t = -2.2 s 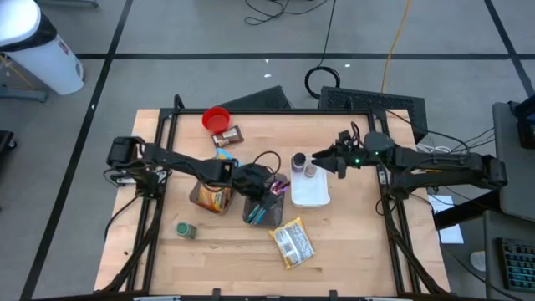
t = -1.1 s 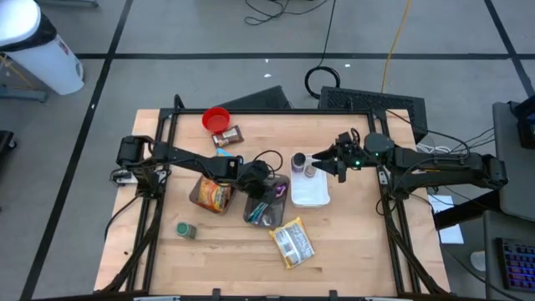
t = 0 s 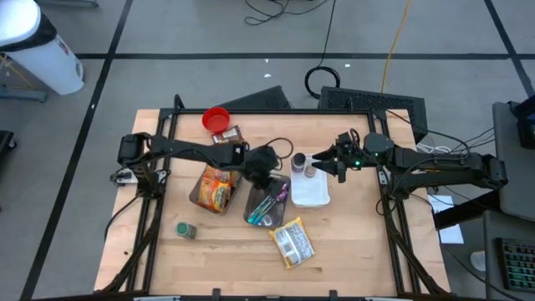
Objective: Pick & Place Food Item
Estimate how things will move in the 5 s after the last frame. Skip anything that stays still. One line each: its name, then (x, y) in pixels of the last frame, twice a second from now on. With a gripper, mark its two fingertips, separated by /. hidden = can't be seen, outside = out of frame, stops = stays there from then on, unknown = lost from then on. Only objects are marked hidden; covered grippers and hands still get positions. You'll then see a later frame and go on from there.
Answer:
robot's left gripper: (276, 192)/(280, 194) (305, 133)/(307, 138) (308, 73)/(309, 78) (284, 85)/(285, 93) (246, 124)/(247, 133) (206, 140)/(205, 148) (214, 177)/(213, 182) (192, 209)/(193, 214) (176, 223)/(179, 229) (171, 222)/(176, 226) (171, 221)/(178, 224)
robot's right gripper: (312, 164)/(312, 157) (311, 163)/(312, 157) (311, 161)/(311, 156) (316, 147)/(313, 142) (313, 136)/(311, 128) (283, 159)/(284, 150) (271, 171)/(273, 163) (272, 174)/(274, 165) (272, 171)/(275, 163) (272, 173)/(275, 164) (274, 185)/(275, 176)

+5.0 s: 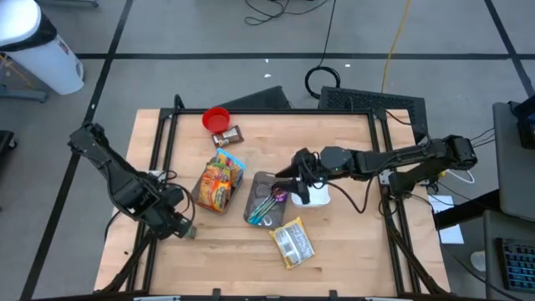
green-capped spice jar: (186, 230) (186, 230) (186, 230) (186, 230) (186, 230) (187, 229) (187, 228) (190, 227) (194, 226) (198, 225) (202, 224)
robot's left gripper: (171, 221)/(178, 224) (169, 221)/(184, 229) (162, 236)/(176, 241) (161, 239)/(174, 245) (161, 234)/(173, 241) (167, 228)/(180, 236) (175, 230)/(188, 237) (183, 226)/(196, 233) (184, 225)/(196, 232) (191, 221)/(203, 228) (198, 220)/(209, 228)
robot's right gripper: (274, 185)/(275, 176) (276, 192)/(276, 183) (278, 193)/(278, 184) (276, 185)/(278, 176) (276, 183)/(278, 175) (283, 189)/(286, 182) stops

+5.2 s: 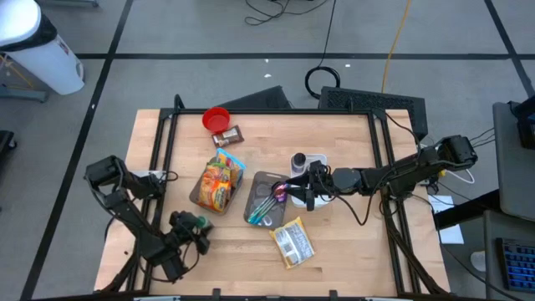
green-capped spice jar: (203, 224) (202, 223) (213, 210) (247, 191) (274, 191) (275, 188) (272, 183) (268, 177) (264, 171) (269, 164) (272, 158)
robot's left gripper: (200, 217)/(211, 226) (202, 218)/(210, 225) (212, 212)/(217, 222) (255, 182)/(259, 194) (281, 188)/(285, 200) (280, 182)/(284, 193) (271, 174)/(275, 185) (268, 169)/(272, 181) (270, 167)/(274, 179) (275, 158)/(279, 169) (276, 156)/(280, 167)
robot's right gripper: (283, 189)/(285, 182) (284, 190)/(286, 182) (273, 198)/(272, 186) (270, 194)/(266, 184) (276, 184)/(272, 173) (277, 184)/(273, 174) (281, 187)/(277, 177) (279, 181)/(277, 174) (278, 179)/(278, 178) stops

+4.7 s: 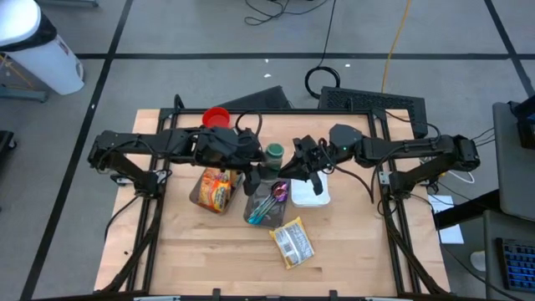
green-capped spice jar: (272, 161) (273, 156) (273, 159) (274, 155) (277, 154) (280, 155) (284, 155) (289, 150) (294, 146) (304, 140) (301, 156)
robot's left gripper: (276, 156)/(280, 168) (275, 154)/(280, 165) (276, 156)/(280, 168) (278, 153)/(282, 164) (279, 151)/(283, 162) (285, 153)/(288, 164) (286, 153)/(289, 164) (287, 155)/(290, 165) (285, 148)/(291, 165) (250, 124)/(255, 140) (234, 139)/(240, 156)
robot's right gripper: (277, 177)/(276, 176) (279, 171)/(278, 170) (288, 156)/(285, 148) (288, 155)/(281, 141) (283, 151)/(276, 138) (282, 150)/(276, 137) (281, 150)/(276, 138) (280, 149)/(276, 140) (283, 146)/(279, 137) (300, 135)/(299, 126) (294, 151)/(296, 142)

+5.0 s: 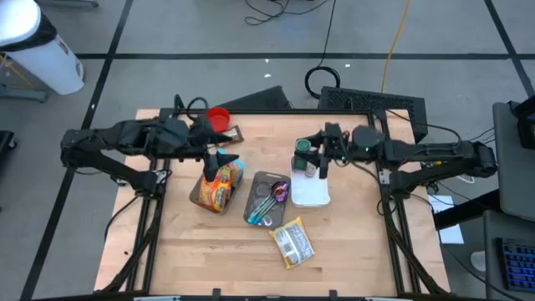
green-capped spice jar: (301, 156) (303, 171) (309, 173) (307, 176) (301, 179) (298, 181) stops
robot's left gripper: (234, 139)/(240, 156) (238, 155)/(241, 169) (244, 154)/(248, 165) (241, 146)/(247, 155) (240, 144)/(247, 155) (240, 145)/(247, 157) (240, 146)/(247, 157) (240, 146)/(247, 158) (240, 146)/(247, 158) (241, 133)/(247, 143) (238, 119)/(244, 127)
robot's right gripper: (294, 151)/(296, 142) (295, 166)/(300, 157) (303, 168)/(308, 160) (300, 172)/(305, 164) (293, 176)/(298, 168) (289, 178)/(295, 170) (289, 179)/(295, 170) (289, 179)/(295, 170) (292, 179)/(298, 168) (321, 147)/(326, 137) (329, 134)/(333, 127)

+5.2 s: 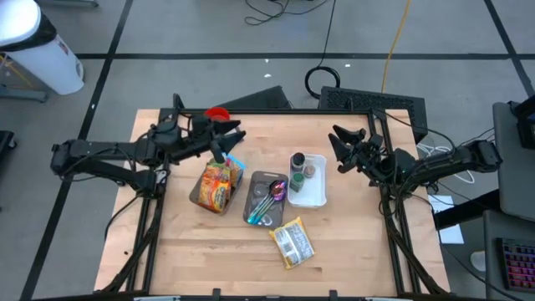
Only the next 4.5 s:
robot's left gripper: (242, 121)/(246, 131) (243, 118)/(247, 127) (240, 113)/(248, 124) (243, 97)/(250, 103) (237, 112)/(243, 120) (234, 121)/(243, 131) (236, 129)/(248, 136) (222, 142)/(236, 142) (224, 145)/(238, 144) (227, 139)/(241, 138)
robot's right gripper: (329, 134)/(333, 127) (324, 134)/(327, 126) (313, 135)/(315, 127) (312, 144)/(311, 137) (310, 147)/(310, 141) (311, 144)/(311, 138) (311, 144)/(310, 138) (311, 144)/(310, 139) (310, 149)/(310, 143) (310, 149)/(309, 144)

